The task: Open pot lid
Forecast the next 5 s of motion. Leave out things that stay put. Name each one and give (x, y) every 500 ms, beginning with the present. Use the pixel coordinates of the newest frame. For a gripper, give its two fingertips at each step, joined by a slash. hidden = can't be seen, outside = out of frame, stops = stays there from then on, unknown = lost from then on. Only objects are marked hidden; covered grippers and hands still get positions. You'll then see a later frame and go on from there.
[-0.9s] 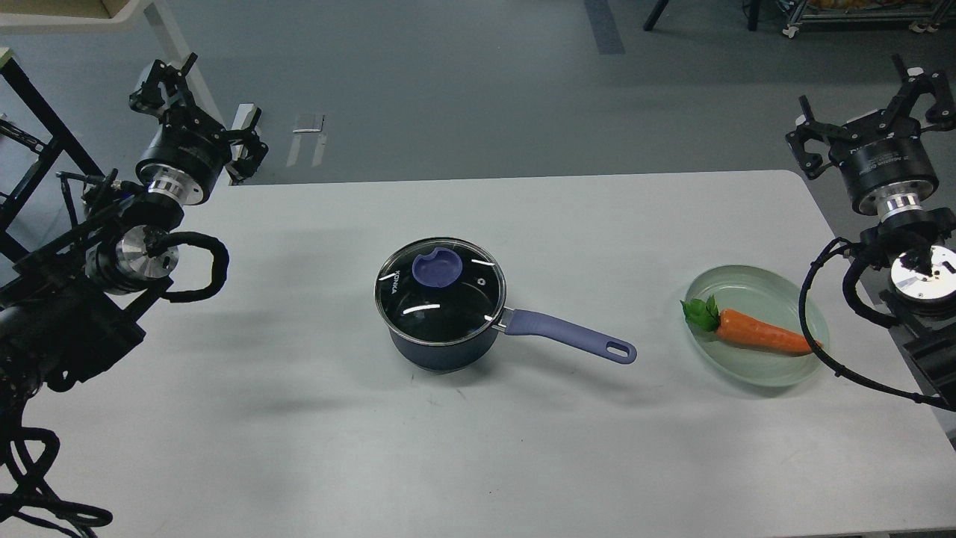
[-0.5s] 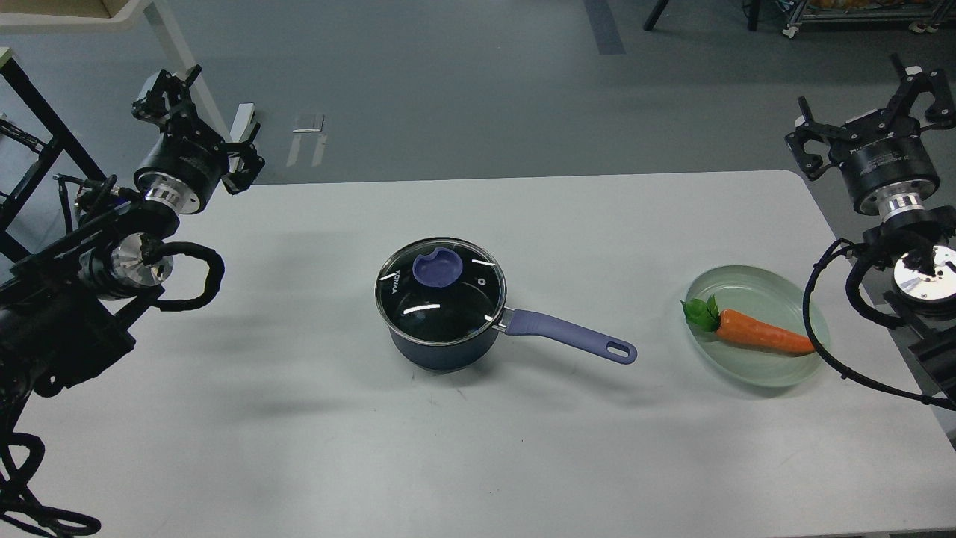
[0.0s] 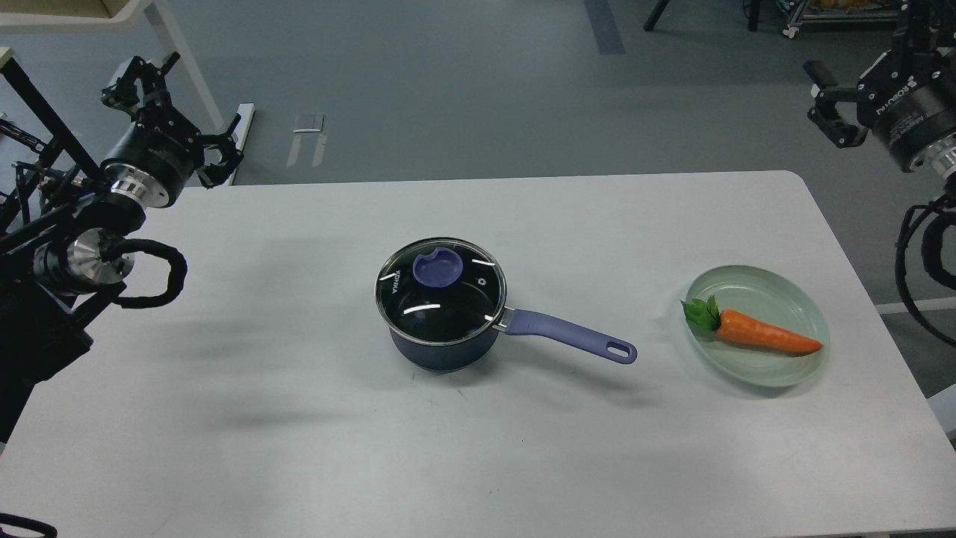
robot's left gripper: (171, 55)/(230, 110) (150, 56)/(205, 115) (171, 58)/(216, 120) (175, 52)/(223, 115) (174, 52)/(221, 115) (161, 48)/(210, 112) (189, 54)/(229, 119) (389, 104)/(368, 138) (475, 237)/(437, 207) (467, 291)/(433, 248) (467, 283)/(437, 246)
robot's right gripper: outside/(817, 56) (704, 10)/(704, 72) (580, 249)/(620, 225) (577, 335)/(601, 298) (558, 340)/(576, 307) (556, 350)/(567, 329) (559, 342)/(564, 333) (562, 340)/(566, 333) (565, 341)/(569, 334) stops

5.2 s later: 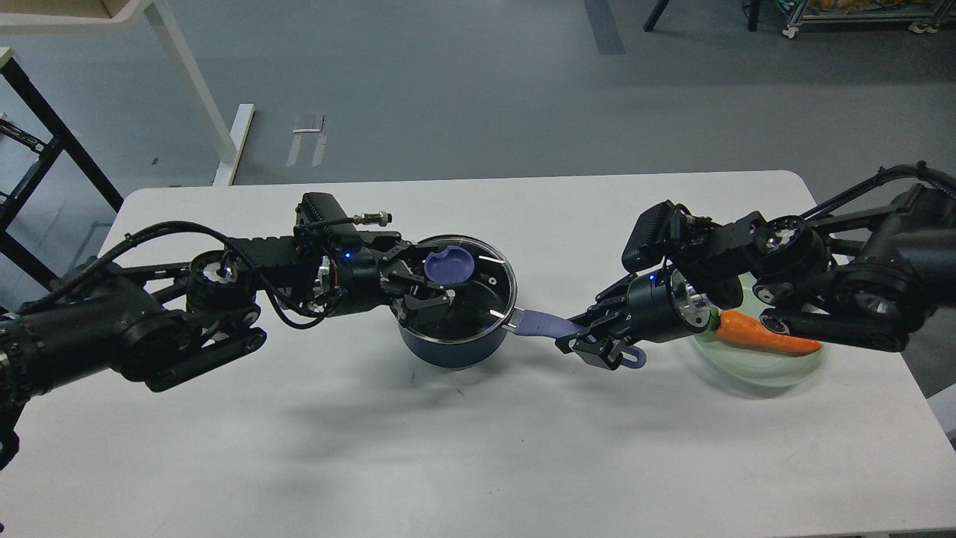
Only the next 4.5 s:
glass lid with purple knob: (454, 288) (445, 276) (360, 254) (261, 268) (217, 313) (217, 321) stops
robot's left gripper: (464, 280)/(443, 253) (456, 270)/(443, 254) (389, 226)/(374, 212) (234, 255)/(216, 245) (224, 302)/(205, 292) (226, 313)/(187, 294) (211, 238)/(161, 232) (190, 102)/(182, 150) (190, 45)/(225, 106) (206, 44)/(253, 101)
robot's right gripper: (570, 343)/(573, 336) (571, 342)/(574, 335) (572, 341)/(576, 334) (578, 340)/(581, 333) (576, 347)/(580, 341) (582, 357)/(598, 328) (578, 281)/(611, 245) (725, 28)/(738, 71) outside/(839, 60) (893, 28)/(825, 86)

